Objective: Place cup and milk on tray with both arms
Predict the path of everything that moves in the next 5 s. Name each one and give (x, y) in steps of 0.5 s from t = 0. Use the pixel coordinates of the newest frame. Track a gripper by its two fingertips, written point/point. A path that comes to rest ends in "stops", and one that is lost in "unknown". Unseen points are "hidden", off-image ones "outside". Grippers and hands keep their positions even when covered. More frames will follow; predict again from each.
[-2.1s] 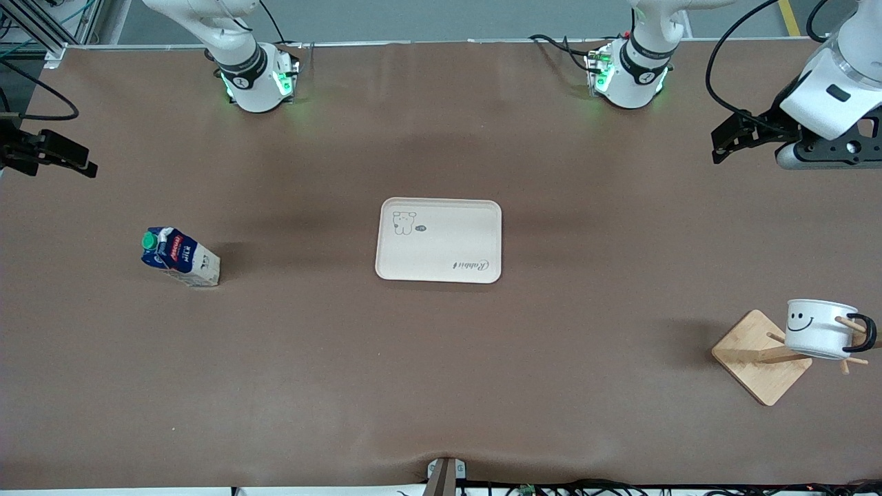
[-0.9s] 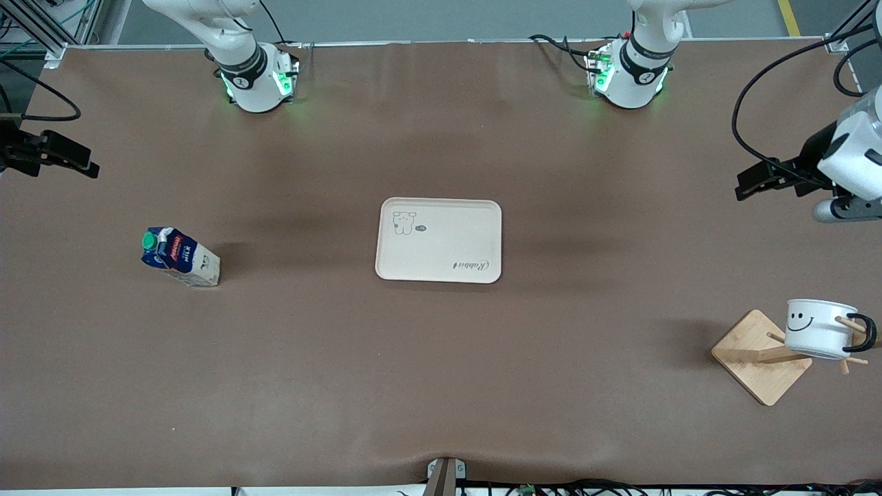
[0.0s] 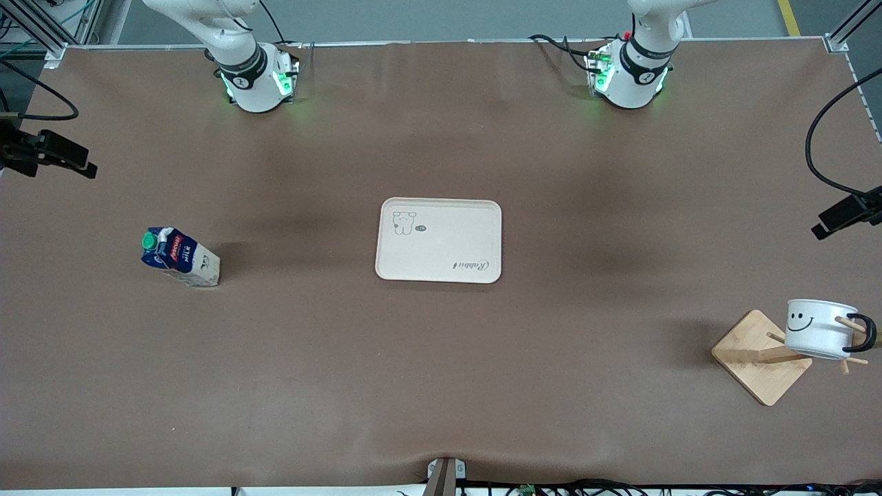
white smiley mug: (824, 329) (824, 329) (824, 329) (824, 329) (824, 329) (824, 329) (823, 324) (820, 311) (811, 295) (782, 286) (712, 275)
robot's left gripper: (817, 234)/(866, 220) (798, 269)/(837, 255) (798, 286)/(830, 271) (804, 304)/(831, 288) (808, 316)/(830, 303) (804, 317)/(817, 309) (801, 316)/(803, 315) (798, 305)/(800, 303) (799, 286)/(802, 285) (767, 278)/(770, 277) (699, 270)/(702, 269)
robot's right gripper: (38, 172)/(93, 173) (41, 175)/(96, 177) (55, 192)/(107, 194) (62, 203)/(113, 201) (98, 211)/(143, 217) (113, 223)/(155, 230) (126, 233)/(167, 240) (122, 235)/(164, 241) (133, 236)/(174, 241) (140, 239)/(178, 244) (153, 240)/(174, 242)

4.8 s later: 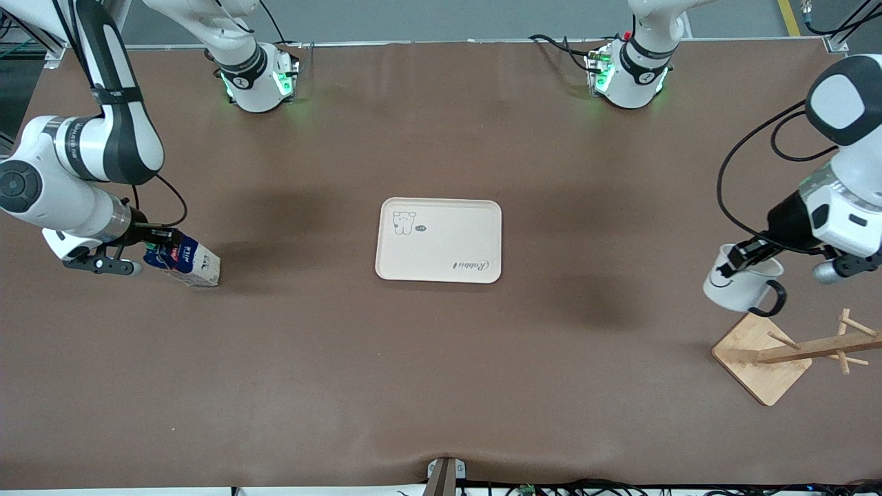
blue and white milk carton: (182, 256) (186, 248) (189, 231) (193, 227) (214, 230) (264, 238) (332, 242) (388, 242) (402, 235) (398, 230) (397, 229)
white smiley mug: (743, 280) (649, 264) (550, 238) (504, 220) (491, 224) (485, 225) stops
robot's left gripper: (725, 273)/(728, 272) (635, 261)/(638, 260) (531, 241)/(534, 239) (482, 222)/(484, 220) (469, 226)/(471, 223) (465, 232)/(468, 229) (461, 249)/(479, 227) (476, 259)/(502, 229) (561, 269)/(593, 239) (671, 261)/(711, 236) (771, 234)/(818, 214)
robot's right gripper: (153, 240)/(175, 243) (156, 231)/(177, 233) (153, 216)/(176, 217) (157, 212)/(180, 212) (172, 212)/(196, 212) (224, 215)/(248, 218) (311, 220)/(332, 226) (381, 219)/(401, 225) (389, 219)/(408, 225) (383, 214)/(403, 219) (371, 213)/(409, 224)

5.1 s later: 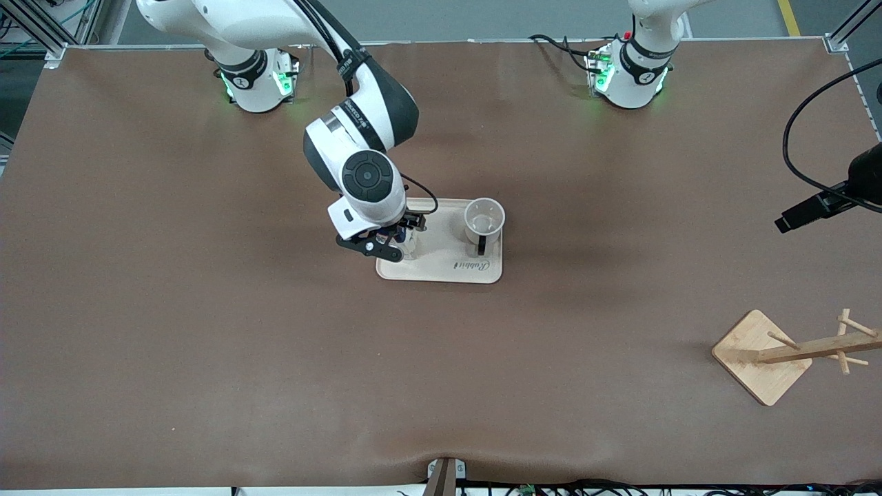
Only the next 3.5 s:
robot's left gripper: (779, 227)/(827, 207) (773, 215)/(824, 199) (782, 184)/(836, 167) (782, 169)/(835, 153) (771, 161)/(825, 147) (760, 153)/(815, 140) (753, 156)/(807, 144) (747, 156)/(803, 145)
robot's right gripper: (370, 213)/(409, 224) (362, 212)/(401, 224) (301, 215)/(344, 234) (167, 180)/(212, 208) (58, 158)/(109, 171) (54, 154)/(108, 163) (59, 143)/(112, 153) (63, 143)/(116, 152)

